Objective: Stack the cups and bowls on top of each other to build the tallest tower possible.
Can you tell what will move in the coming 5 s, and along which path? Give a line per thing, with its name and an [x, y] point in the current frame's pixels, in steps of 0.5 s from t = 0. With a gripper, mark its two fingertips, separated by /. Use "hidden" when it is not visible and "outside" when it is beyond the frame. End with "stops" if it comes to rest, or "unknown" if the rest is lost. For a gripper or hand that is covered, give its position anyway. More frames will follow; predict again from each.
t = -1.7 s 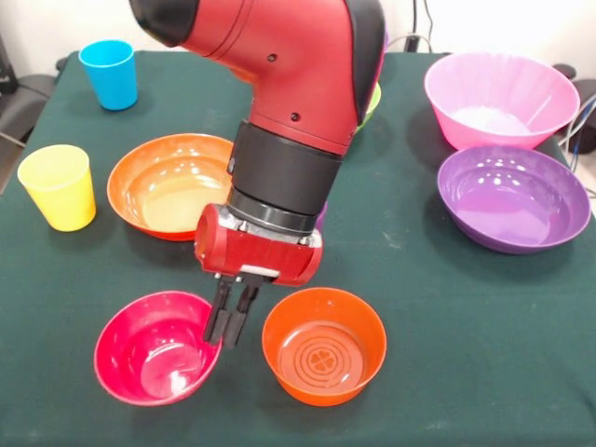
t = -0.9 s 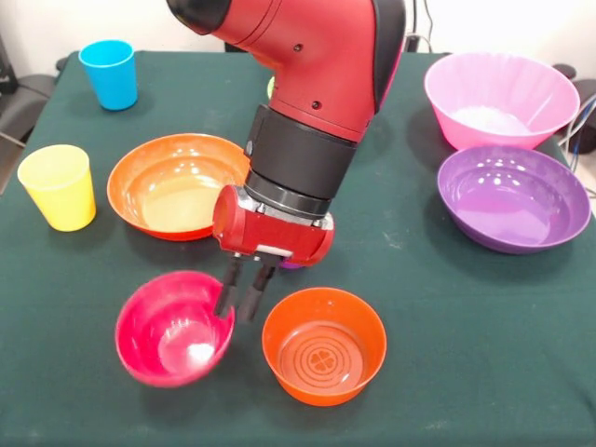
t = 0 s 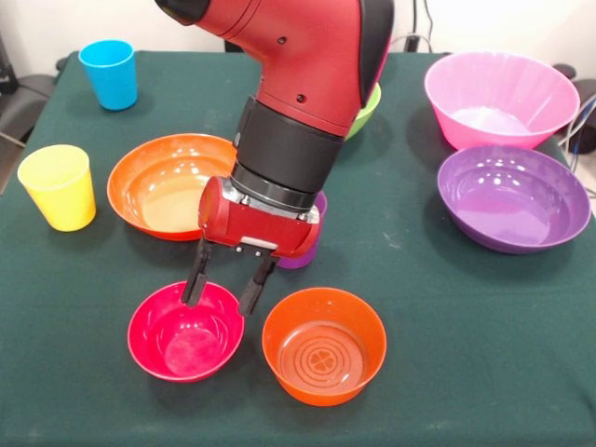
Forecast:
robot gripper: [189, 304]/[245, 313] [192, 287]/[247, 298] [197, 283]/[251, 294] [214, 278]/[268, 290] [227, 272]/[281, 284] [230, 265]/[284, 279] [221, 258]/[276, 273] [250, 253]/[304, 268] [263, 248]/[318, 263] [264, 241]/[319, 257] [274, 229]/[329, 246]

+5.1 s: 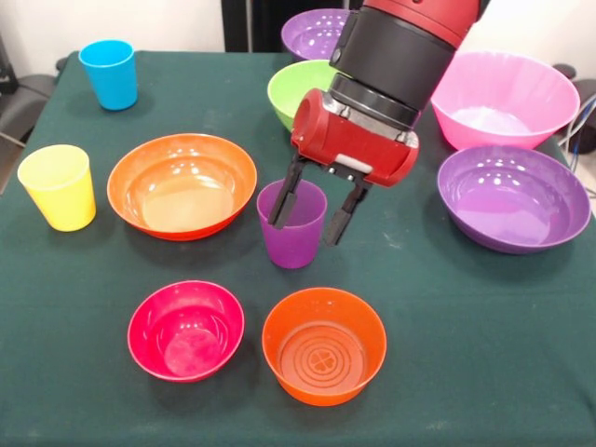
purple cup: [292, 223] [292, 223] [292, 223] [292, 223] [292, 223] [292, 223] [292, 223] [289, 223] [271, 218] stops
robot gripper: [276, 226]/[331, 244] [278, 220]/[333, 237] [276, 214]/[330, 233] [276, 201]/[328, 221] [291, 191]/[341, 213] [304, 201]/[351, 223] [291, 219]/[338, 239] [273, 224]/[319, 245] [283, 230]/[305, 241] [288, 230]/[303, 239] [289, 230]/[305, 238]

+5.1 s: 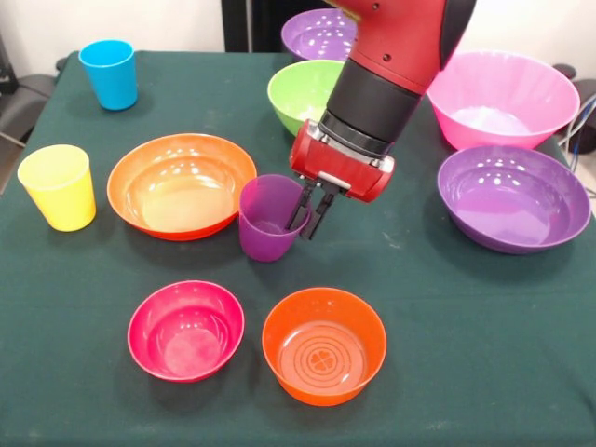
small hot-pink bowl: [186, 332] [186, 332] [186, 332] [186, 332] [188, 331] [193, 329] [198, 325] [202, 322] [205, 321] [205, 321] [190, 321]
purple cup: [273, 217] [257, 197] [256, 188] [256, 214] [237, 251] [222, 274] [237, 280] [229, 287] [227, 292] [232, 294] [202, 283]
small orange bowl: [324, 346] [324, 346] [324, 346] [324, 346] [324, 346] [324, 346] [324, 346] [327, 346] [329, 347] [339, 348] [340, 348]
robot gripper: [290, 230]/[305, 238] [276, 211]/[293, 221] [276, 204]/[295, 214] [278, 230]/[299, 239] [260, 266]/[283, 274] [246, 290]/[267, 297] [261, 295]/[282, 304] [253, 301]/[275, 310] [250, 305]/[272, 315] [257, 308]/[280, 317] [226, 296]/[249, 305]

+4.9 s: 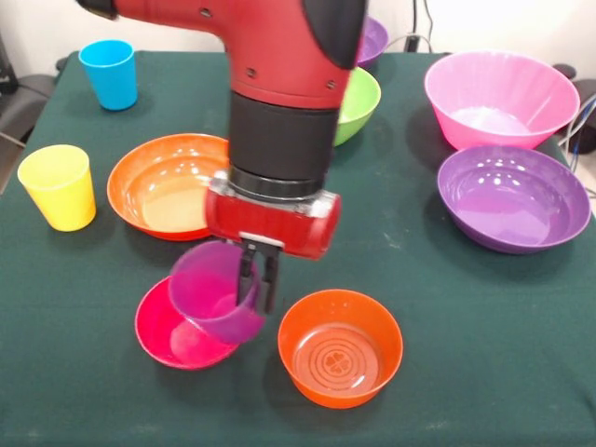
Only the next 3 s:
purple cup: [216, 291] [144, 250] [110, 226] [108, 222] [113, 230] [123, 250] [128, 260]
robot gripper: [240, 305]/[264, 313] [168, 264]/[193, 272] [135, 240]/[160, 248] [134, 237]/[159, 246] [138, 245]/[163, 253] [147, 264]/[172, 272] [153, 274]/[177, 281]

